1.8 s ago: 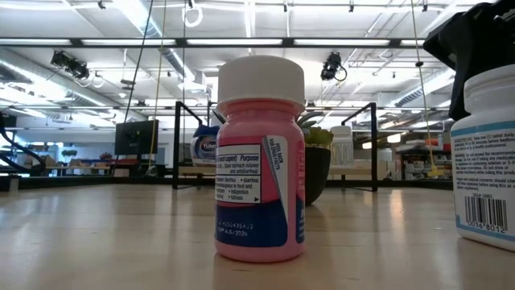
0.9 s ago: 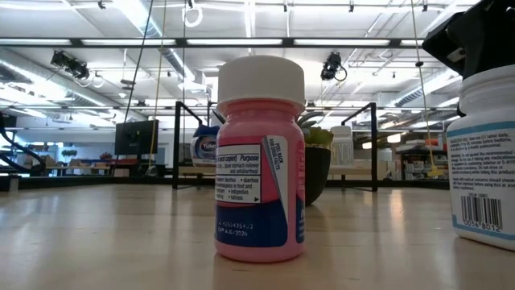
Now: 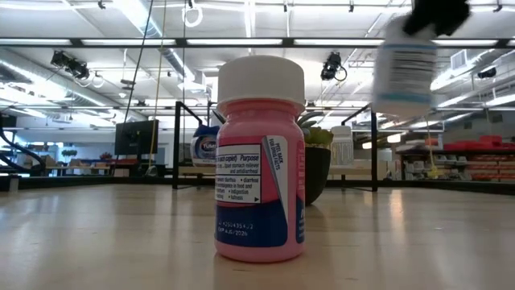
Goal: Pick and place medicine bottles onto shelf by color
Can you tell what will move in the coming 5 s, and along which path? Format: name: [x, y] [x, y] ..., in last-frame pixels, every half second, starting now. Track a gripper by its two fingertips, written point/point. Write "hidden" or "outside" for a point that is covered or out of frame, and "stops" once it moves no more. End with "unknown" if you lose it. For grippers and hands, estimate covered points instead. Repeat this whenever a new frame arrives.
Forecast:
white medicine bottle with blue-trimmed label: [406, 66] [327, 98] [303, 110] hidden hidden hidden hidden hidden hidden hidden hidden
robot's right gripper: [408, 39]/[399, 56] [326, 80]/[333, 87] [302, 94]/[308, 98] [292, 116]/[298, 118] [296, 130]/[303, 131] [297, 135]/[304, 135] [295, 134]/[305, 135] [299, 121]/[309, 123] [308, 75]/[317, 86] [368, 27]/[365, 55] outside

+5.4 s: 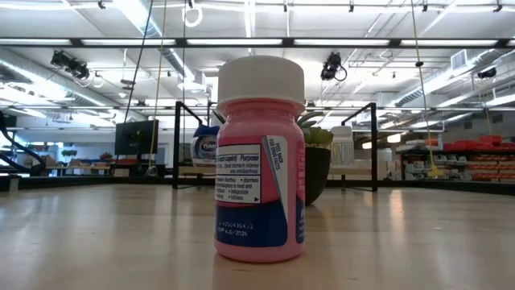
pink medicine bottle with white cap: [260, 160] [260, 160] [260, 160] [260, 160] [260, 160] [261, 158] [272, 107] [281, 51] [268, 94] [261, 119] hidden
robot's left gripper: outside [262, 73]/outside [271, 122]/[251, 66] [269, 135]/[248, 89] [268, 148]/[248, 110] [266, 143]/[255, 118] [276, 114]/[271, 70] [286, 36]/[278, 8] [276, 65]/[276, 56] [265, 116]/[266, 112] [257, 136]/[260, 135]

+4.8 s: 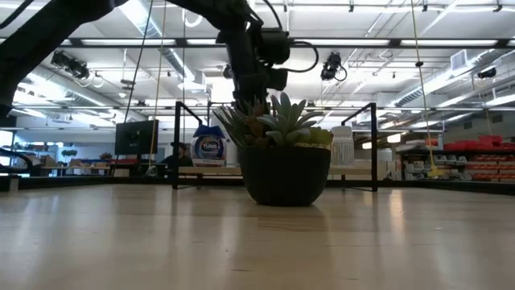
robot's left gripper: [257, 132]/[260, 129] [258, 141]/[261, 140] [258, 143]/[261, 141] [258, 143]/[262, 142] [255, 143]/[261, 142] [252, 140]/[258, 140] [251, 119]/[256, 116] [242, 54]/[248, 42] [237, 21]/[237, 20] [179, 33]/[179, 33] [160, 53]/[160, 53]
robot's right gripper: outside outside outside outside outside outside outside outside/[412, 13] [400, 5]/[400, 5] [404, 68]/[404, 68] [413, 82]/[413, 82]

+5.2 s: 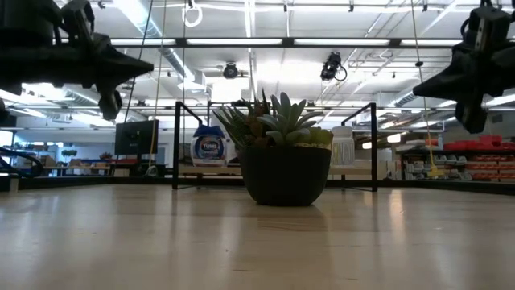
robot's left gripper: [154, 64]/[154, 64] [153, 62]/[153, 62] [148, 72]/[147, 71] stops
robot's right gripper: [413, 93]/[413, 93] [405, 90]/[405, 90] [407, 113]/[407, 114] stops

